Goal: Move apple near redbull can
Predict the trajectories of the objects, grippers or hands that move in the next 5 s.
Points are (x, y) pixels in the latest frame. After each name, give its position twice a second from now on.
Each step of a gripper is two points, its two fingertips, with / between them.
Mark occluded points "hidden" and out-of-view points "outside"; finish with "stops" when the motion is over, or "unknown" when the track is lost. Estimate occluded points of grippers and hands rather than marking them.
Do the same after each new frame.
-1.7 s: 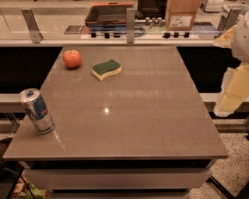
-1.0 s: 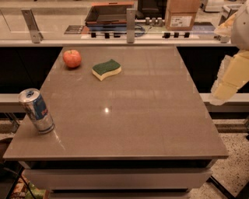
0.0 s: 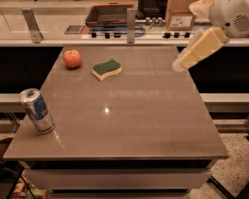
robot gripper with yellow fingers: (176, 68)/(191, 7) (163, 61)/(180, 4) (151, 54)/(170, 2) (134, 50)/(156, 1) (110, 52)/(135, 3) (90, 58)/(115, 12) (81, 58)/(106, 17) (76, 55)/(100, 22) (70, 55)/(93, 27) (65, 59)/(88, 32) (60, 62)/(82, 37)

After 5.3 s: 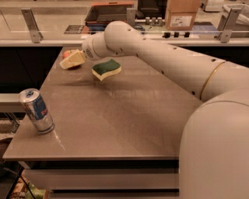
robot gripper with yellow fingers: (61, 66)/(83, 42) (63, 68)/(83, 45) (61, 66)/(82, 43) (62, 63)/(82, 41) (62, 64)/(82, 43) (61, 65)/(80, 45) (60, 64)/(77, 47) (61, 61)/(72, 49) (61, 60)/(70, 50) (61, 59)/(69, 50) (60, 56)/(69, 47)

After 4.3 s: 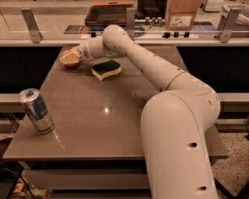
red apple: (71, 58) (71, 56) (71, 53) (73, 51) (79, 50) (84, 53) (85, 62) (87, 71) (87, 81) (82, 89) (78, 97)
robot gripper with yellow fingers: (61, 59)/(69, 51) (61, 57)/(69, 48) (60, 55)/(69, 45) (62, 53)/(71, 43) (69, 53)/(78, 41) (73, 56)/(83, 43) (75, 65)/(85, 51) (77, 75)/(87, 58) (76, 86)/(86, 68) (72, 95)/(81, 76) (68, 104)/(76, 84)

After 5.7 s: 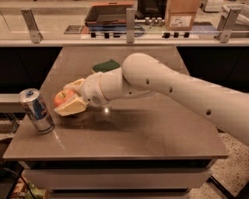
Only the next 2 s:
red apple: (67, 101) (64, 107) (69, 110) stops
robot gripper with yellow fingers: (55, 110)/(64, 88) (53, 116)/(62, 93) (57, 120)/(68, 96) stops

